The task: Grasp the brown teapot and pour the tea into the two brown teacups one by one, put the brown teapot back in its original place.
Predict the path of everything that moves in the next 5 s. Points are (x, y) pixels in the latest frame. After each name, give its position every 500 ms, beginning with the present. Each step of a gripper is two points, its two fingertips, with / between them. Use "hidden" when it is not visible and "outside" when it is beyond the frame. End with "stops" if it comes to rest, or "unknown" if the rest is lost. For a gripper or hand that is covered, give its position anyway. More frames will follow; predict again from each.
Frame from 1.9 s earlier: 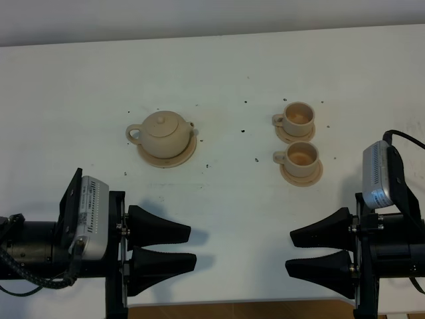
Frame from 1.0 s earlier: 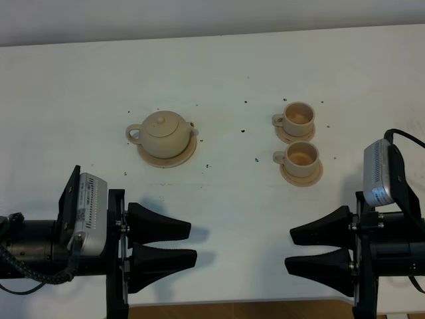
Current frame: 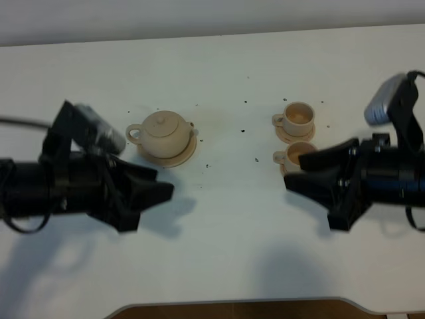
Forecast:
left gripper: (157, 175)/(173, 191) (102, 166)/(109, 184) (69, 156)/(71, 175) (70, 145)/(72, 163) (71, 138)/(73, 155) (72, 130)/(74, 147) (75, 122)/(76, 138) (78, 115)/(78, 130) (81, 107)/(81, 122) (94, 109)/(91, 124) (84, 118)/(80, 132)
right gripper: (299, 161)/(284, 181) (331, 143)/(330, 161) (349, 132)/(357, 149) outside outside outside outside outside outside outside outside

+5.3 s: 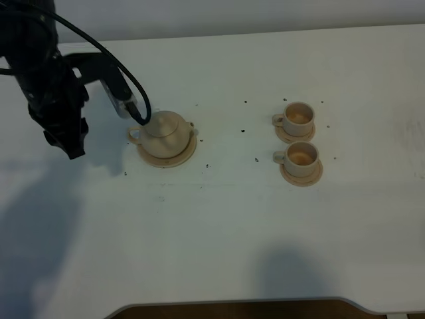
brown teapot: (162, 134) (162, 134) (162, 134) (162, 134) (162, 134) (162, 134) (162, 134) (162, 134) (162, 134) (167, 118) (190, 112)
left gripper: (74, 124)/(70, 139) (80, 125)/(76, 140) (110, 115)/(107, 131) (127, 114)/(124, 130) (134, 119)/(131, 134) (134, 125)/(131, 138) (134, 128)/(132, 139) (134, 130)/(133, 138) (134, 132)/(133, 137) (139, 116)/(138, 122) (161, 111)/(161, 117)

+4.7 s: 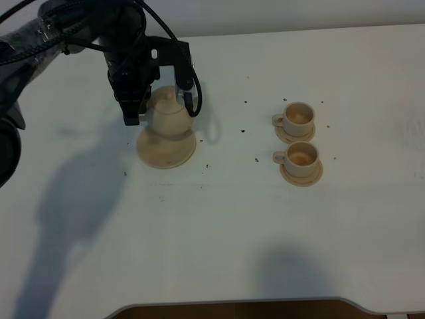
brown teapot: (169, 111) (206, 113) (240, 115) (249, 118) (254, 121) (258, 125) (264, 127) (268, 127) (270, 128) (272, 129) (274, 129)
left gripper: (141, 110)/(140, 115) (178, 113)/(177, 118) (210, 115)/(209, 121) (220, 116)/(220, 121) (226, 117)/(225, 122) (231, 117)/(230, 123) (238, 116)/(238, 122) (244, 114)/(244, 120) (247, 113)/(247, 119) (250, 112)/(249, 118) (253, 111)/(252, 117)

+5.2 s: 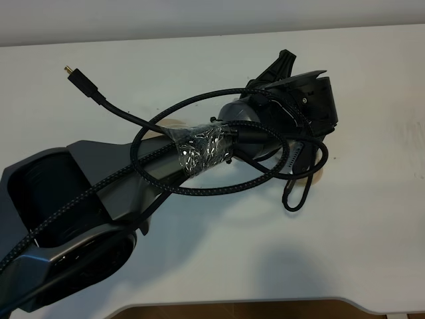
left gripper: (254, 111)/(254, 116) (258, 110)/(258, 116) (260, 110)/(259, 115) (261, 109)/(260, 114) (263, 106)/(262, 112) (266, 107)/(264, 112) (267, 107)/(265, 112) (268, 106)/(266, 111) stops

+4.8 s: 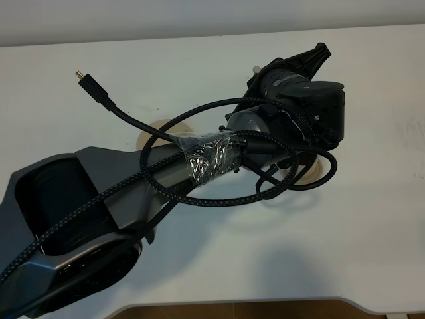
brown teapot: (283, 130) (283, 130) (279, 133) (276, 136) (273, 140) (269, 143) (254, 125) (247, 105) (249, 87) (256, 83) (263, 84)
left gripper: (270, 105)/(268, 110) (271, 105)/(268, 110) (263, 110)/(262, 115) (256, 118)/(255, 124) (248, 129)/(247, 134) (240, 139)/(240, 144) (226, 123)/(226, 128) (219, 105)/(218, 110) (222, 85)/(222, 91) (231, 76)/(230, 82) (240, 72)/(239, 78)

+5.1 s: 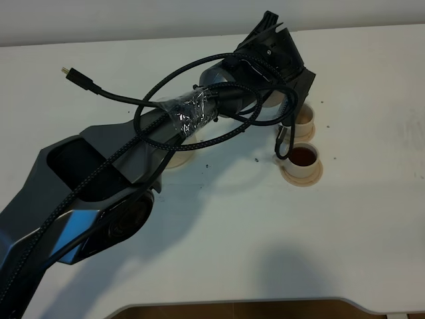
brown teapot: (265, 84) (270, 87) (274, 89) (275, 89) (278, 91) (279, 91) (280, 92) stops
left gripper: (242, 72)/(241, 77) (250, 70)/(249, 76) (256, 71)/(254, 76) (258, 69)/(257, 74) (262, 70)/(260, 74) (265, 69)/(262, 74) (267, 69)/(264, 74) (269, 69)/(266, 73) (270, 69)/(268, 73) (272, 68)/(269, 72) (274, 68)/(271, 71)

